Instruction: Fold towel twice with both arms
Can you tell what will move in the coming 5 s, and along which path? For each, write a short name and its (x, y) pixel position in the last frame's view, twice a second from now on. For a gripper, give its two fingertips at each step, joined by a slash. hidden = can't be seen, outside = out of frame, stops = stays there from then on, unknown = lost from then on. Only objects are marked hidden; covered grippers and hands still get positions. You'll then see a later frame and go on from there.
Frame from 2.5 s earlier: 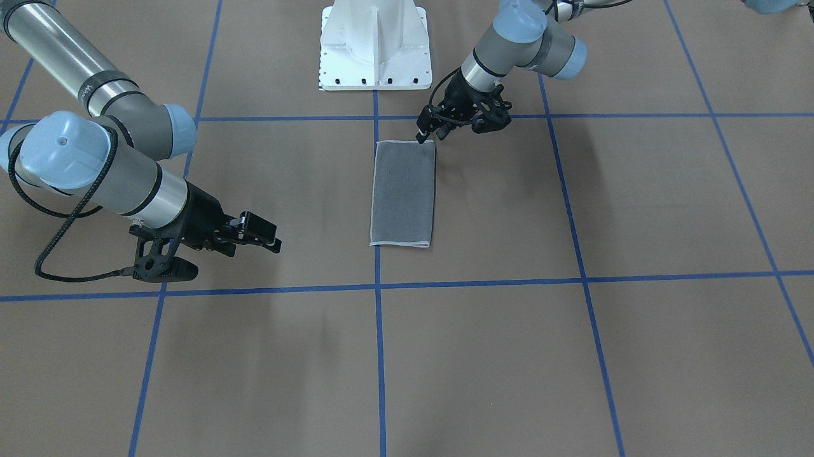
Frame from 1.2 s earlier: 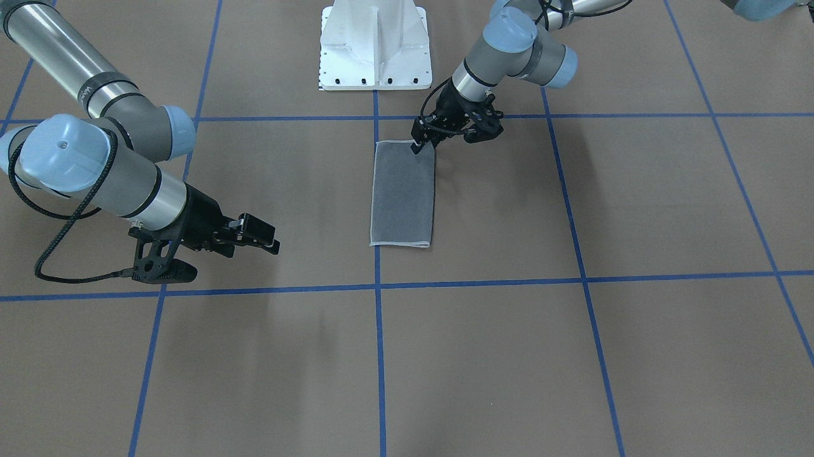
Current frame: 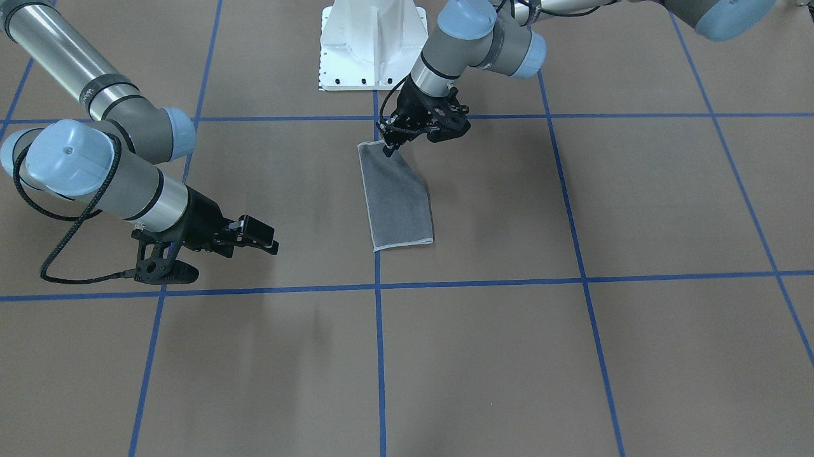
grey towel with pink edge: (397, 197) (407, 230) (406, 243) (404, 253) (405, 264) (406, 272) (404, 276) stops
robot's left gripper: (387, 156)/(386, 157) (409, 193)/(409, 193) (419, 206)/(419, 206) (404, 220)/(403, 220) (412, 247)/(411, 248) (415, 265)/(415, 266) (400, 275)/(400, 275) (397, 282)/(395, 284) (401, 272)/(378, 296) (410, 285)/(386, 312) (410, 295)/(385, 322)

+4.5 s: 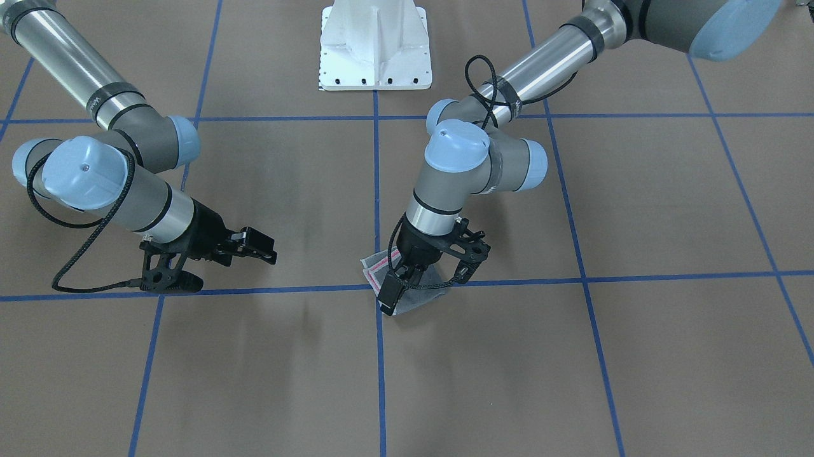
robot's left gripper: (411, 286)/(386, 312) (410, 295)/(385, 322) (405, 304)/(380, 332) (405, 311)/(380, 339) (413, 319)/(388, 348) (412, 304)/(385, 332) (503, 301)/(476, 326) (650, 291)/(616, 302) (802, 263)/(756, 264) outside outside
robot's right gripper: (275, 260)/(233, 263) (274, 261)/(232, 263) (273, 261)/(231, 263) (272, 261)/(230, 264) (272, 262)/(230, 265) (272, 263)/(230, 266) (258, 273)/(215, 276) (179, 301)/(128, 305) (29, 309)/outside outside outside

